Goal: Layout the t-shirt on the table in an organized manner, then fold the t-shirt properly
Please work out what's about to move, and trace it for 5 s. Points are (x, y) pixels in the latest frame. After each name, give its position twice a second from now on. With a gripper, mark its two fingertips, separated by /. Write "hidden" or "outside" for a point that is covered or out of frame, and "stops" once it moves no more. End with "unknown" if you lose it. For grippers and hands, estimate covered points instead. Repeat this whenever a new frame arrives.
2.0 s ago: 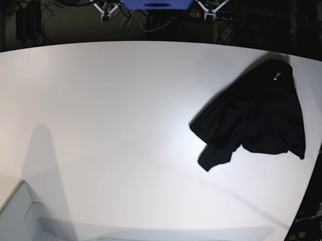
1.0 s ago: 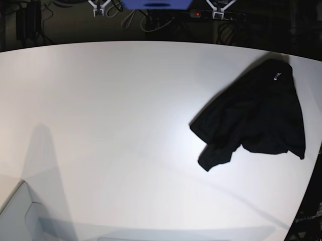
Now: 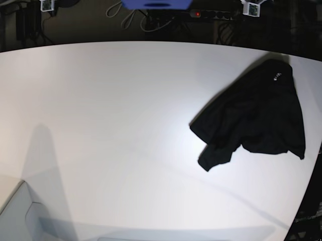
black t-shirt: (256, 117) (256, 117) (256, 117) (256, 117) (256, 117) (256, 117) (256, 117) (256, 117) (256, 117) (254, 119) (246, 128)
robot's left gripper: (232, 16)/(232, 16) (264, 42)/(264, 42) (292, 63)/(281, 66) (291, 101)/(280, 105) (274, 106)/(261, 108) (271, 101)/(262, 103) (267, 107)/(267, 107) (279, 105)/(267, 108) (271, 98)/(259, 101) (272, 113)/(271, 114) (285, 176)/(284, 177)
robot's right gripper: (55, 16)/(54, 16) (61, 62)/(60, 62) (123, 79)/(115, 80) (130, 78)/(120, 80) (130, 77)/(120, 78) (130, 73)/(121, 75) (129, 72)/(120, 74) (130, 72)/(120, 74) (130, 72)/(120, 74) (130, 72)/(120, 74) (122, 64)/(113, 66)

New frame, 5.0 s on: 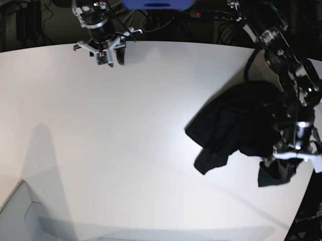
black t-shirt: (246, 128) (241, 168) (230, 185) (216, 172) (202, 159) (194, 152) (194, 152) (195, 151) (193, 146) (200, 140) (205, 136)
robot's left gripper: (285, 176)/(284, 177) outside outside outside (142, 184)/(138, 183) (180, 160)/(158, 155) (253, 150)/(236, 158) (237, 150)/(237, 150) (241, 149)/(240, 149) (240, 117)/(239, 118) (252, 115)/(251, 115)
robot's right gripper: (122, 64)/(113, 66) (103, 66)/(94, 67) (90, 66)/(82, 66) (91, 67)/(82, 67) (90, 67)/(82, 67) (89, 71)/(81, 71) (92, 76)/(84, 76) (90, 78)/(81, 78) (88, 98)/(79, 98) (124, 134)/(106, 136) (118, 126)/(113, 127)

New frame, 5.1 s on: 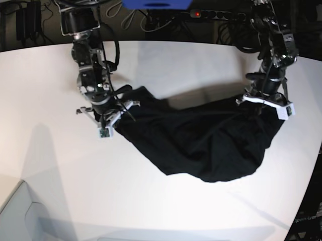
black t-shirt: (205, 136) (169, 142) (146, 145) (143, 145) (140, 146) (139, 146) (139, 148) (144, 162) (155, 199) (121, 217) (112, 196)
robot's left gripper: (253, 116)/(252, 117) (269, 178)/(268, 178) (255, 211)/(255, 212) (204, 154)/(190, 160) (207, 148)/(191, 155) (211, 143)/(195, 150) (201, 143)/(201, 143) (218, 188)/(218, 188) outside outside (259, 212)/(259, 212)
robot's right gripper: (116, 124)/(114, 124) (70, 151)/(68, 151) (43, 189)/(41, 188) (52, 166)/(50, 165) (52, 162)/(51, 162) (54, 159)/(53, 159) (55, 159)/(53, 159) (51, 165)/(50, 165) (21, 237)/(19, 236) outside (46, 191)/(44, 190)

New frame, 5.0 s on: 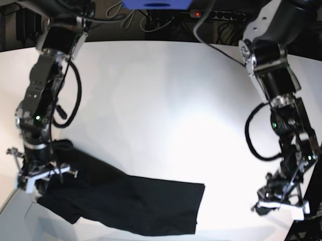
black t-shirt: (113, 197) (105, 186) (104, 179) (102, 174) (102, 160) (104, 158) (121, 159) (139, 149) (152, 136) (152, 131) (151, 129)
robot's left gripper: (258, 221)/(258, 221) (244, 149)/(244, 149) (217, 193)/(216, 194) (191, 194)/(188, 194) (201, 181)/(199, 182) (201, 166)/(199, 167) (226, 153)/(225, 153) (224, 116)/(224, 116) (246, 88)/(246, 88) (246, 88)/(246, 88) (246, 109)/(245, 109)
robot's right gripper: (42, 197)/(41, 197) (67, 133)/(66, 132) (67, 115)/(66, 114) (68, 110)/(67, 110) (61, 85)/(59, 85) (57, 84)/(56, 84) (43, 108)/(41, 108) (47, 105)/(46, 105) (55, 91)/(54, 90) (72, 76)/(70, 75) (51, 77)/(37, 75)

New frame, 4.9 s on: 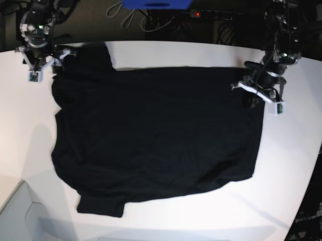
black t-shirt: (151, 129) (151, 129) (151, 127) (149, 114) (149, 114) (149, 114) (149, 114) (149, 114) (150, 115) (149, 119) (149, 121)
robot's left gripper: (244, 104)/(244, 104) (260, 124)/(260, 124) (252, 113)/(252, 113) (241, 103)/(241, 103) (278, 149)/(277, 150) (268, 158)/(250, 175) (261, 159)/(238, 171) (248, 162)/(240, 166) (245, 175)/(244, 175) (256, 195)/(245, 198) (246, 166)/(219, 170)
robot's right gripper: (57, 73)/(43, 71) (62, 107)/(47, 105) (67, 102)/(54, 100) (59, 92)/(44, 92) (65, 94)/(50, 94) (64, 91)/(49, 91) (65, 90)/(51, 89) (67, 87)/(52, 86) stops

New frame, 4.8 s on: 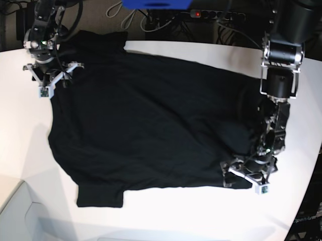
black t-shirt: (149, 121) (149, 121) (149, 121) (152, 118) (154, 115) (156, 111) stops
robot's left gripper: (252, 181)/(225, 187) (244, 145)/(218, 150) (238, 129)/(228, 131) (247, 110)/(239, 112) (264, 104)/(257, 107) (269, 122)/(261, 125) (255, 94)/(254, 94) (255, 108)/(255, 108) (253, 97)/(253, 97) (246, 89)/(246, 89) (229, 84)/(229, 84)
robot's right gripper: (67, 86)/(53, 86) (67, 87)/(53, 87) (67, 89)/(53, 89) (69, 88)/(55, 87) (69, 83)/(55, 82) (67, 81)/(52, 81) (66, 89)/(59, 88) (66, 90)/(65, 89) (65, 91)/(65, 91) (62, 98)/(61, 98) (63, 101)/(63, 101)

